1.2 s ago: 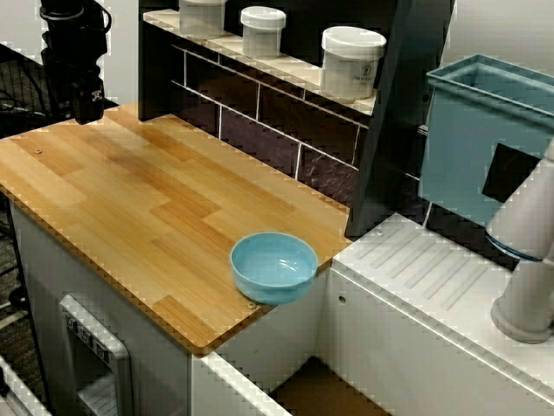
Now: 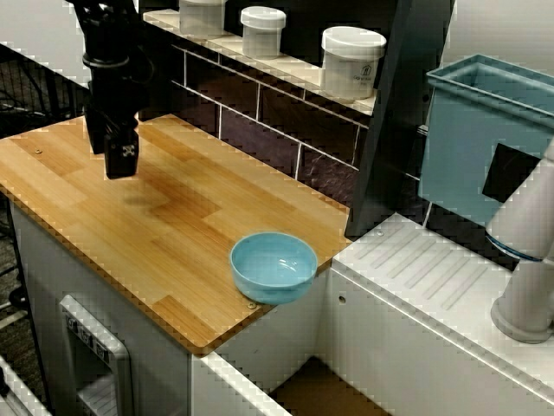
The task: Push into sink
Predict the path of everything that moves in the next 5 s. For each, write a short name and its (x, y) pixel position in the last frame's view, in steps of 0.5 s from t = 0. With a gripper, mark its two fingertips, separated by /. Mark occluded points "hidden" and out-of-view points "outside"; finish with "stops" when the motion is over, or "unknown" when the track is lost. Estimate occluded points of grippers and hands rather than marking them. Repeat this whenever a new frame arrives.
light blue bowl: (274, 267) (274, 267) (274, 267) (274, 267) (274, 267) (285, 274) (323, 341) (358, 405) stops
black robot gripper: (120, 176)/(100, 152) (151, 193)/(128, 167) (176, 213)/(152, 184) (199, 235)/(175, 202) (214, 249)/(190, 213) (232, 260)/(207, 223) (245, 289)/(222, 248) (254, 316)/(232, 271) stops

